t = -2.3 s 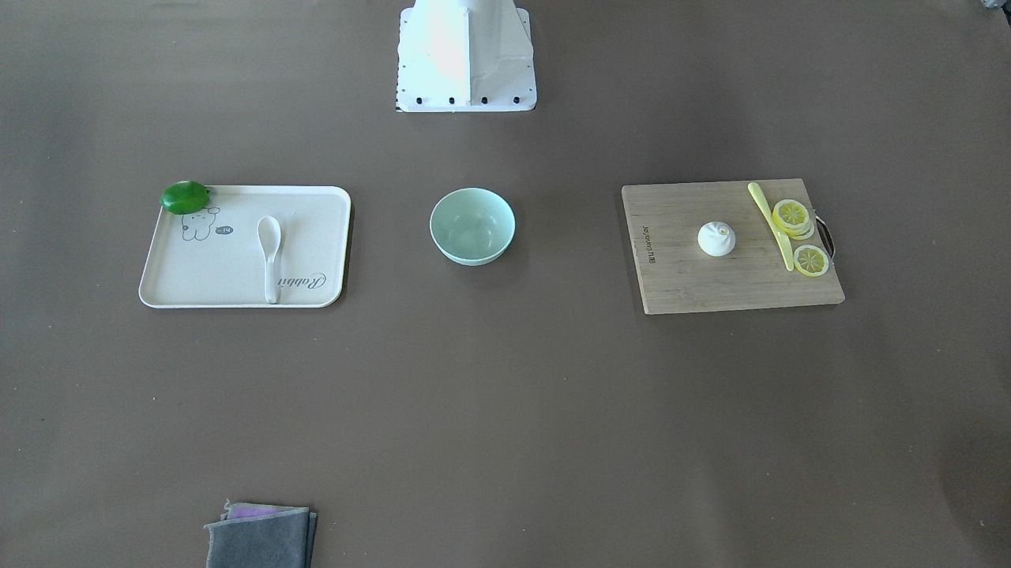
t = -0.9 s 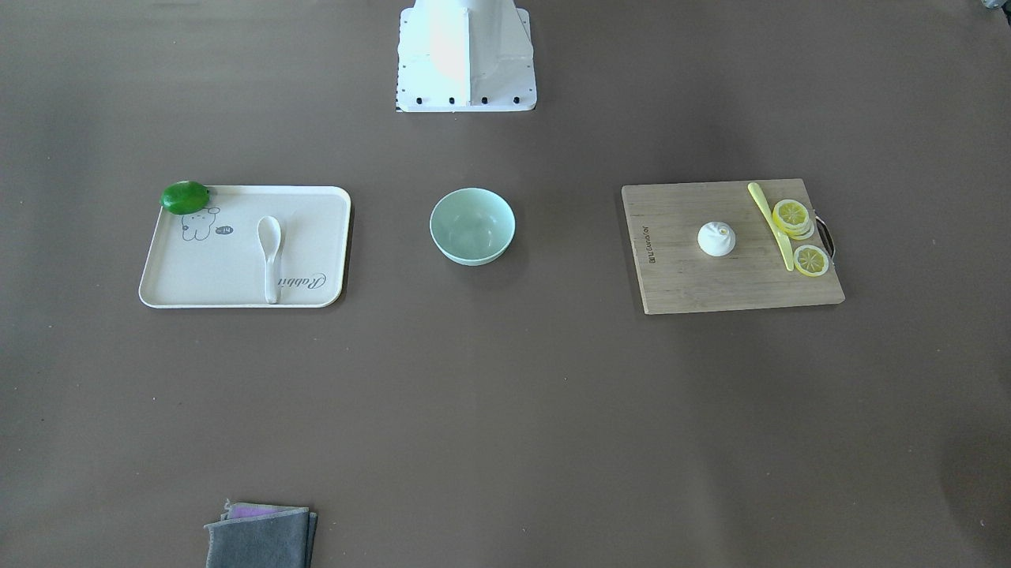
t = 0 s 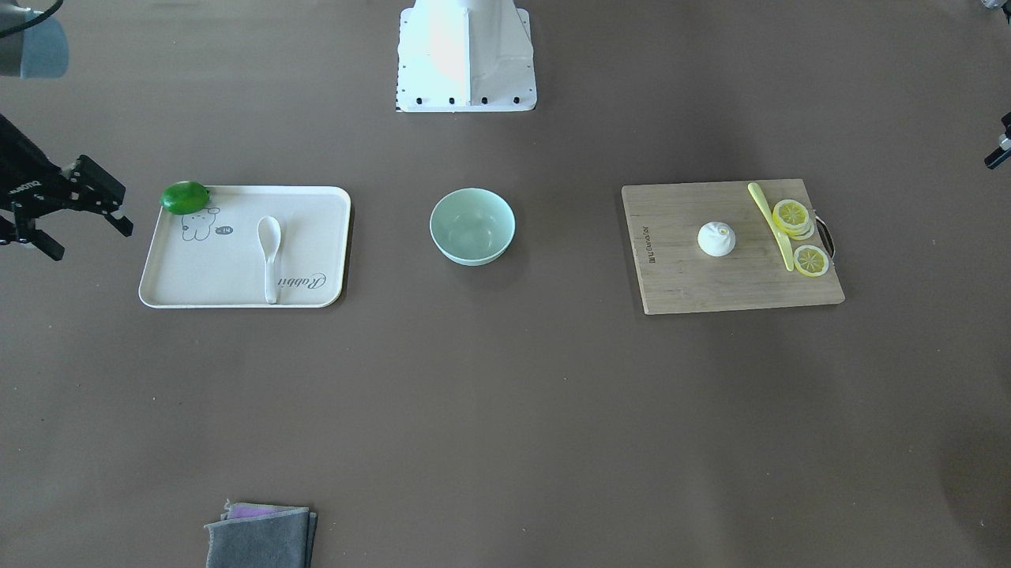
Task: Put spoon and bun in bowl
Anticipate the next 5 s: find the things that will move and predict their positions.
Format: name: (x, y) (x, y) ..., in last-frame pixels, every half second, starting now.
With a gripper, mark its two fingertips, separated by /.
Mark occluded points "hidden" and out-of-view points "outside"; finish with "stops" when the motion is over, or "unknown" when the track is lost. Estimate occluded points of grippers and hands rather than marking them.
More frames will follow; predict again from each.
white ceramic spoon: (270, 256) (270, 256) (270, 256) (270, 256) (304, 253) (377, 249) (449, 244) (466, 245) stops
robot's left gripper: outside/(991, 166) outside/(971, 164) outside/(969, 164) outside/(969, 164) outside/(967, 165) outside/(966, 165) outside/(963, 165) (1002, 200)/(949, 167) (885, 221)/(838, 190) (784, 248)/(737, 222) (749, 250)/(710, 230)
robot's right gripper: (129, 233)/(62, 255) (262, 250)/(202, 261) (285, 256)/(236, 264) (288, 269)/(254, 275) (285, 276)/(275, 278) (393, 264)/(383, 262) (467, 246)/(457, 243) (484, 248)/(437, 239) (409, 243)/(346, 243) (273, 240)/(201, 254) (233, 247)/(161, 266)

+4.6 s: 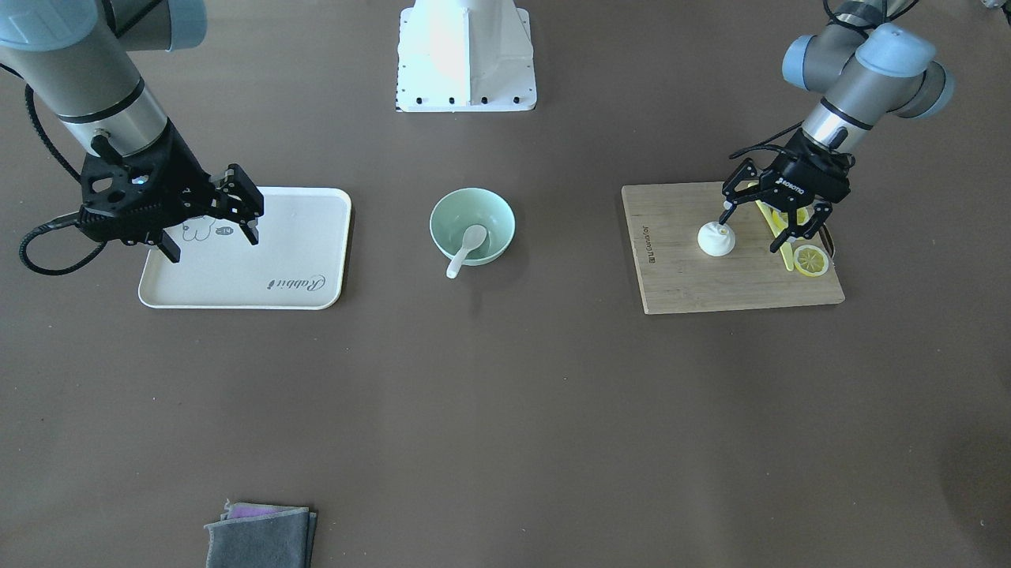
white steamed bun: (716, 238) (706, 242) (658, 238) (545, 221) (483, 210) (466, 219) stops
robot's left gripper: (773, 250)/(726, 224) (743, 251)/(712, 235) (678, 248)/(668, 242) (551, 225)/(544, 220) (485, 196)/(481, 193) (507, 215)/(466, 187) (625, 263)/(578, 237) (823, 271)/(772, 244) outside/(959, 222) outside outside
robot's right gripper: (255, 241)/(183, 257) (232, 249)/(160, 267) (230, 252)/(158, 270) (230, 252)/(158, 270) (231, 252)/(159, 270) (228, 252)/(155, 270) (168, 259)/(91, 277) outside outside outside outside

